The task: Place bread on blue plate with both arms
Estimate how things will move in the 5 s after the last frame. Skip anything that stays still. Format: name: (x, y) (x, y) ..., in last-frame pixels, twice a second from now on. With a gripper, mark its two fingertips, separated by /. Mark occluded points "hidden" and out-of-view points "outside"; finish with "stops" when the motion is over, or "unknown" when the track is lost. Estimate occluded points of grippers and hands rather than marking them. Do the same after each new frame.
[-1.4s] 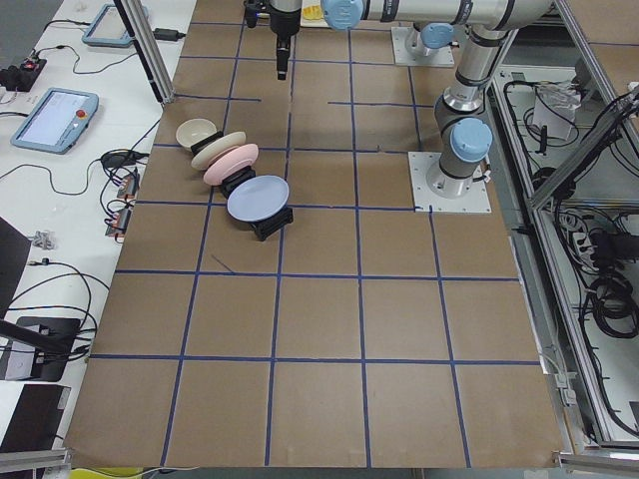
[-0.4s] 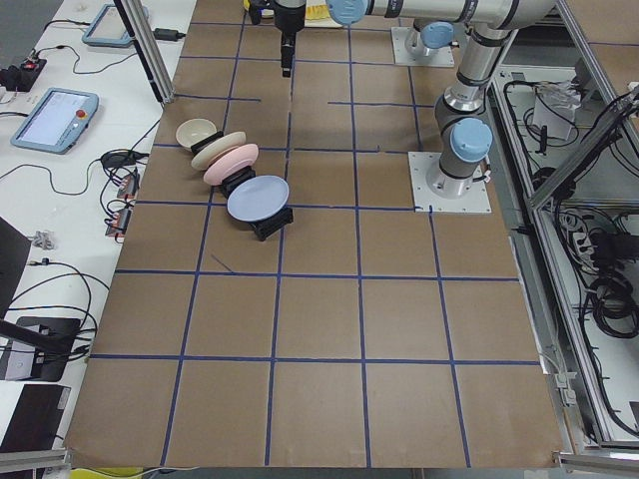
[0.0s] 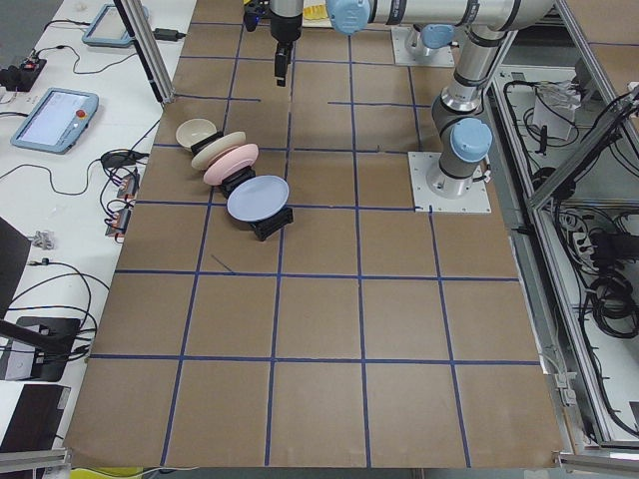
left gripper: (282, 86)/(280, 83) (280, 95)/(279, 91) (279, 103)/(278, 99) (275, 120)/(273, 116) (271, 141)/(266, 136) (266, 164)/(258, 158) (254, 204)/(246, 197) (239, 234)/(232, 227) (223, 250)/(216, 243) stops

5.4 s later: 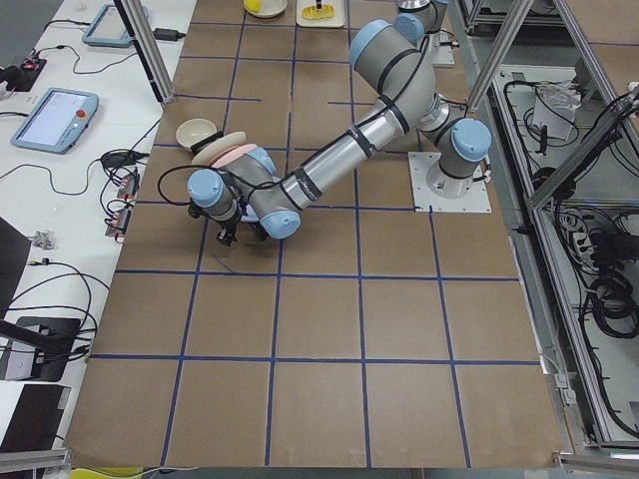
blue plate: (258, 199) (257, 197) (257, 196) (275, 162) (282, 124) (281, 84) (281, 57) (283, 65) (285, 71) (286, 78) (287, 81)
yellow bread: (318, 12) (318, 12) (318, 12) (316, 11) hidden hidden hidden hidden hidden (289, 57) (287, 63)
left gripper: (229, 245)/(221, 239) (226, 234)/(220, 229) (224, 222)/(219, 218) (246, 184)/(240, 181) (262, 143)/(257, 140) (272, 101)/(269, 97) (281, 70)/(280, 66) (287, 66)/(286, 62) (285, 81)/(283, 76) (281, 99)/(278, 93) (284, 103)/(281, 96)
right gripper: (318, 9)/(318, 3) (317, 12)/(317, 6) (316, 16)/(316, 9) (315, 13)/(315, 7) outside outside outside outside outside (287, 60)/(287, 54) (286, 65)/(286, 59)

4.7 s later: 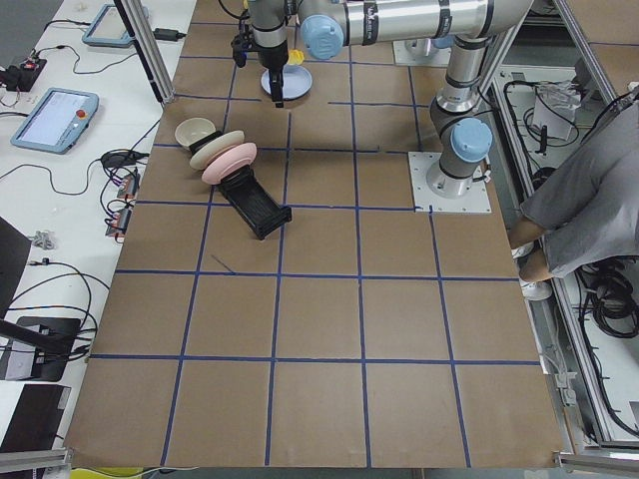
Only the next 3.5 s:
yellow bread: (289, 57) (286, 68) (284, 80) (284, 84) stops
left gripper: (280, 107)/(277, 100) (287, 100)/(284, 93) (294, 93)/(292, 87) stops
right gripper: (287, 60)/(287, 54) (285, 69)/(285, 63) (284, 77)/(283, 71) outside outside outside outside outside

